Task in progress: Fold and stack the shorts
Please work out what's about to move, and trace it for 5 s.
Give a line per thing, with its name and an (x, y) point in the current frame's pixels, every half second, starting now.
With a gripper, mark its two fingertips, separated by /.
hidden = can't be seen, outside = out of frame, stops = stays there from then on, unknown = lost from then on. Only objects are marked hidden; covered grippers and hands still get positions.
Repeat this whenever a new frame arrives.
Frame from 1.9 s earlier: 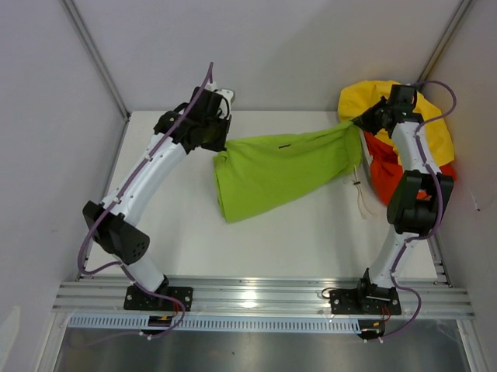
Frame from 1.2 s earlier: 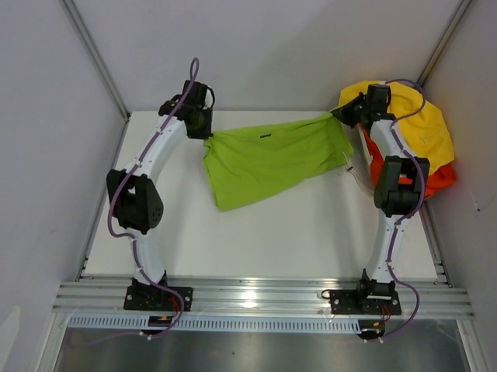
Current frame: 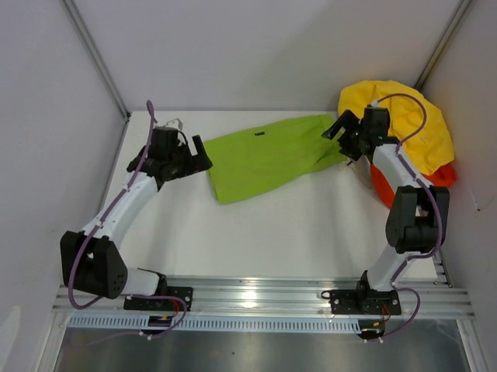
lime green shorts: (271, 156) (271, 156) (271, 156) (271, 156) (264, 157) (247, 163) (235, 170) (235, 170) (235, 170) (231, 169) (228, 168)
robot's left gripper: (187, 171)/(211, 164) (200, 202)/(220, 193) (204, 184)/(227, 177) (209, 180)/(233, 176) (206, 176)/(231, 171) (206, 176)/(232, 172) (218, 181)/(243, 180) (236, 169)/(260, 170) (241, 169)/(265, 170) (246, 174)/(269, 178) (249, 179)/(272, 183)
robot's right gripper: (323, 135)/(339, 149) (305, 171)/(323, 183) (323, 163)/(337, 179) (327, 152)/(337, 170) (324, 156)/(325, 157) (291, 178)/(292, 180) (297, 186)/(312, 203) (306, 181)/(322, 195) (300, 172)/(312, 184) (293, 171)/(307, 183) (286, 174)/(298, 187)

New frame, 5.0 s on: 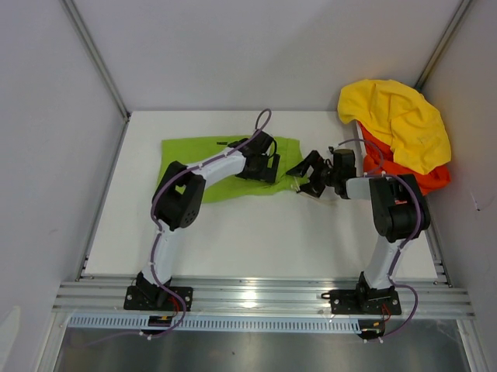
lime green shorts: (228, 168) (224, 169) (225, 169) (232, 172) (247, 174) (254, 173) (241, 171) (222, 172) (224, 172) (240, 185) (247, 186)
robot's left gripper: (249, 179)/(271, 183) (249, 179)/(271, 185) (249, 180)/(271, 185) (250, 173)/(273, 178) (226, 168)/(250, 169) (209, 187)/(233, 184) (201, 206)/(225, 202) (202, 207)/(225, 203) (203, 203)/(226, 198) (194, 188)/(217, 180) (198, 196)/(220, 188)
robot's right gripper: (287, 174)/(299, 188) (285, 175)/(292, 186) (293, 183)/(293, 183) (301, 184)/(301, 184) (319, 181)/(319, 181) (325, 158)/(325, 158) (291, 155)/(291, 155) (255, 158)/(255, 158) (278, 162)/(278, 162) (302, 173)/(302, 173) (314, 174)/(314, 174)

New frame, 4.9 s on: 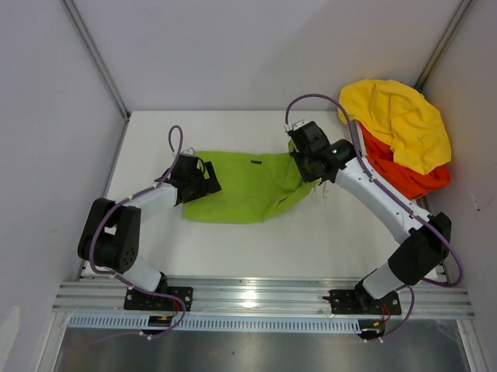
lime green shorts: (246, 186) (252, 188) (243, 191) (237, 192) (236, 194) (234, 194) (233, 194) (232, 194) (232, 194) (233, 195) (237, 200)
robot's left gripper: (198, 196)/(220, 187) (208, 200)/(229, 192) (210, 202)/(231, 194) (208, 203)/(229, 196) (207, 204)/(228, 197) (198, 203)/(221, 194) (180, 194)/(201, 181) (177, 195)/(198, 182) (194, 189)/(215, 179) (207, 190)/(228, 182) (207, 186)/(227, 178)
robot's right gripper: (311, 174)/(311, 174) (308, 168)/(308, 168) (278, 173)/(278, 173) (250, 175)/(250, 175) (239, 178)/(239, 178) (235, 178)/(235, 178) (222, 182)/(230, 176) (212, 191)/(230, 181) (246, 185)/(252, 185) (246, 210)/(248, 210) (247, 206)/(249, 206)

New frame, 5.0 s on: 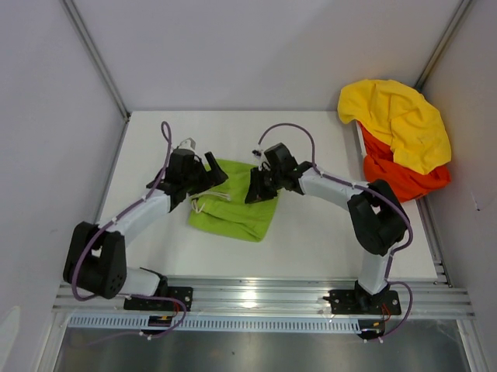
lime green shorts: (237, 200) (237, 200) (237, 200) (237, 200) (237, 200) (237, 190) (232, 167) (221, 158) (221, 158) (221, 157) (208, 154)
robot's left gripper: (206, 185)/(227, 176) (201, 202)/(220, 192) (204, 230)/(217, 212) (206, 237)/(216, 216) (212, 225)/(221, 204) (209, 206)/(209, 206) (201, 165)/(204, 164) (168, 141)/(192, 134) (204, 157)/(228, 150) (211, 174)/(233, 168) (194, 168)/(214, 160)
robot's right gripper: (246, 203)/(248, 202) (246, 189)/(249, 189) (254, 184)/(257, 185) (259, 183)/(262, 183) (263, 182)/(266, 182) (268, 181)/(270, 182) (268, 184)/(270, 184) (269, 185)/(272, 185) (270, 186)/(272, 186) (270, 185)/(273, 185) (268, 179)/(274, 180)

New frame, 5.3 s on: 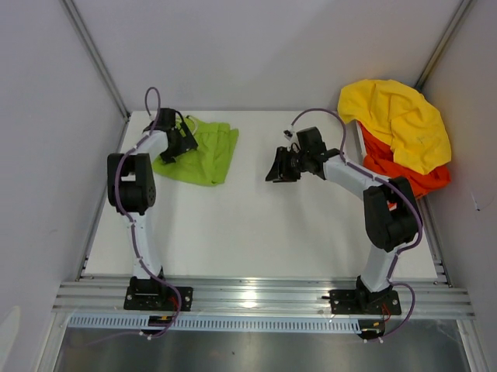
lime green shorts: (196, 151) (180, 149) (178, 149) (178, 149) (178, 149) (177, 149) (176, 149) (171, 147) (161, 142) (155, 141) (152, 141)
robot's left gripper: (176, 161)/(195, 150) (159, 154)/(176, 141) (188, 139)/(212, 137) (193, 151)/(215, 160) (193, 140)/(213, 154) (206, 147)/(221, 163) (200, 144)/(216, 160) (194, 132)/(211, 145) (179, 128)/(198, 138) (166, 131)/(187, 137) (169, 120)/(193, 123)
robot's right gripper: (267, 179)/(273, 180) (263, 173)/(269, 174) (258, 175)/(266, 177) (258, 175)/(266, 176) (259, 175)/(267, 177) (261, 177)/(269, 179) (267, 176)/(275, 178) (273, 172)/(280, 173) (276, 181)/(283, 183) (278, 186)/(285, 188) (279, 186)/(293, 188)

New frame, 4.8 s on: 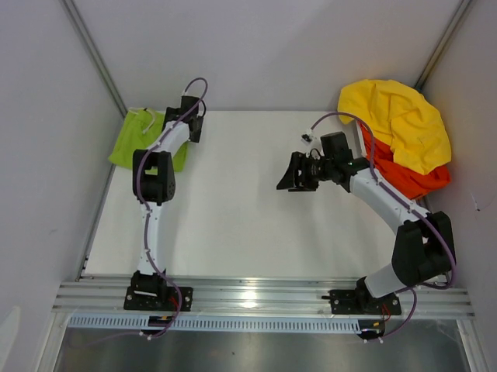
orange shorts: (401, 170) (401, 170) (401, 170) (401, 170) (401, 170) (401, 170) (399, 167) (384, 153) (354, 140) (311, 166) (315, 203)
yellow shorts: (400, 121) (400, 121) (400, 121) (400, 121) (400, 121) (400, 121) (400, 121) (397, 123) (393, 126) (389, 125) (388, 122)
robot's left gripper: (167, 134)/(189, 139) (183, 116)/(210, 117) (181, 155)/(206, 150) (184, 154)/(208, 146) (191, 171)/(211, 164) (195, 178)/(214, 171) (200, 177)/(219, 172) (200, 175)/(219, 171) (201, 176)/(220, 171) (194, 175)/(213, 171) (196, 178)/(216, 173)
robot's right gripper: (278, 187)/(288, 189) (296, 169)/(314, 172) (369, 133)/(387, 146) (389, 145)/(406, 161) (390, 156)/(407, 172) (389, 167)/(405, 181) (386, 171)/(386, 171) (383, 112)/(383, 112) (370, 69)/(370, 69) (335, 84)/(335, 84) (350, 159)/(364, 177)

